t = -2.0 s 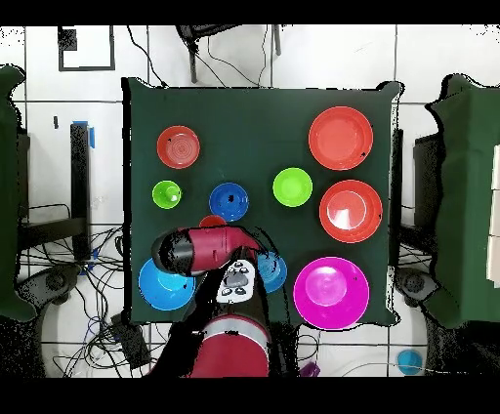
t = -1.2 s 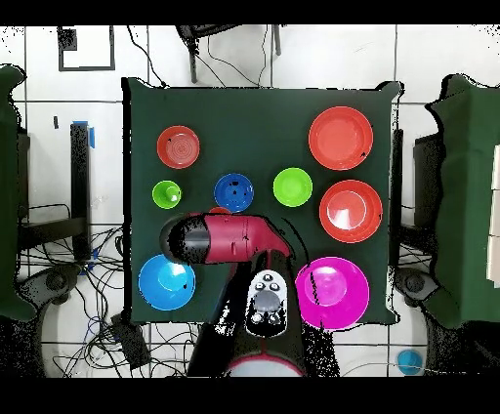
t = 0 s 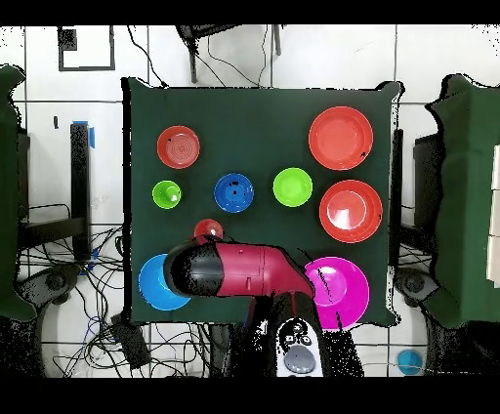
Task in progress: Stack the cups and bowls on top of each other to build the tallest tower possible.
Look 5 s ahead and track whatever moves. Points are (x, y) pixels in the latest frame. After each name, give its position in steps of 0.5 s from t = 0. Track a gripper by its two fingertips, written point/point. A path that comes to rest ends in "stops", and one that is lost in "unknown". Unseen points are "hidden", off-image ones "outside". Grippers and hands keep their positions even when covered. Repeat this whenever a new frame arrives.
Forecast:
gripper: (212, 243)/(229, 245) (212, 245)/(229, 247) (208, 246)/(224, 248) (202, 248)/(218, 249) (202, 249)/(218, 249) (202, 249)/(218, 249) (202, 248)/(218, 249) (202, 249)/(218, 250) (191, 262)/(208, 262) (177, 248)/(194, 247) (176, 236)/(192, 235)

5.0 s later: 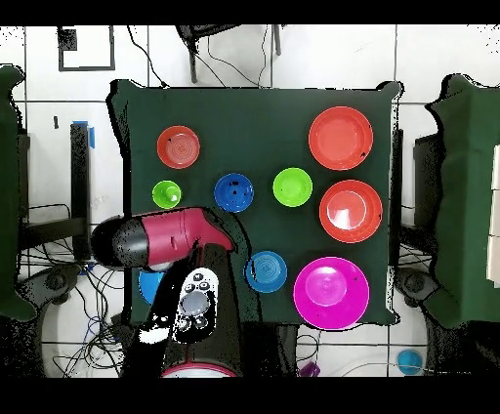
gripper: (177, 236)/(192, 234) (183, 226)/(199, 224) (192, 222)/(208, 221) (198, 228)/(213, 227) (199, 233)/(215, 233) (197, 233)/(213, 233) (197, 235)/(213, 235) (211, 237)/(227, 237) (232, 230)/(248, 232) (257, 230)/(273, 234) (269, 232)/(286, 234)

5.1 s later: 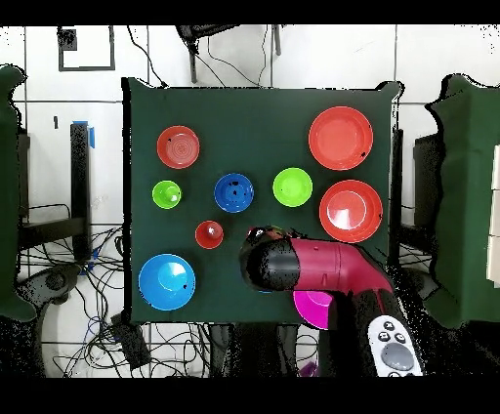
gripper: (269, 232)/(285, 234) (270, 232)/(287, 233) (288, 232)/(304, 233) (304, 236)/(321, 238) (297, 239)/(313, 239) (287, 244)/(302, 244) (280, 249)/(296, 248) (278, 250)/(293, 249) (280, 250)/(295, 248) (293, 244)/(308, 243) (306, 246)/(322, 246)

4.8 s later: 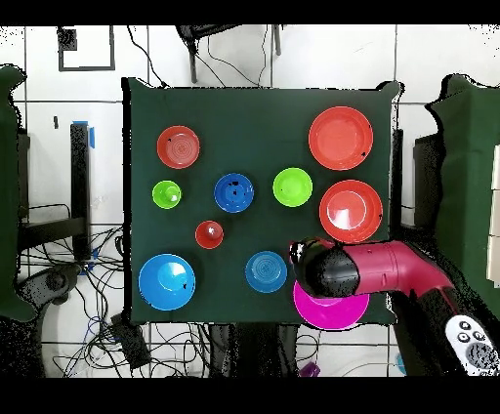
gripper: (303, 245)/(319, 244) (303, 248)/(319, 247) (293, 259)/(308, 257) (284, 260)/(298, 257) (277, 254)/(291, 251) (283, 251)/(297, 249) (307, 241)/(322, 240) (312, 239)/(328, 238) (312, 245)/(327, 244) (313, 252)/(329, 251) (304, 251)/(319, 250)

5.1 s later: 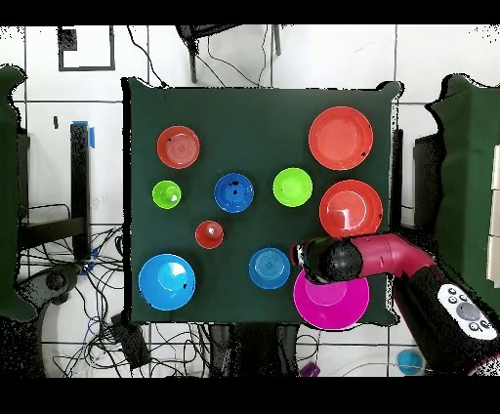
gripper: (298, 251)/(311, 250) (287, 254)/(300, 252) (296, 251)/(311, 250) (303, 234)/(318, 233) (305, 209)/(319, 209) (302, 205)/(316, 205) (290, 243)/(306, 241) (286, 270)/(303, 269) (298, 276)/(316, 276) (322, 294)/(339, 295) (331, 300)/(348, 301)

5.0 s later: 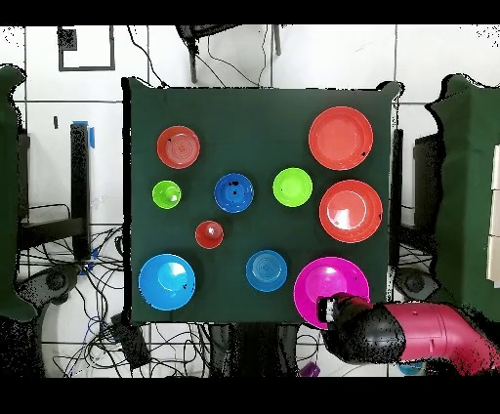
gripper: (331, 300)/(348, 301) (332, 303)/(349, 304) (336, 316)/(353, 318) (331, 318)/(347, 319) (328, 303)/(344, 304) (327, 292)/(342, 293) (321, 290)/(335, 291) (324, 291)/(339, 292) (317, 294)/(332, 295) (302, 298)/(317, 297) (288, 298)/(303, 296)

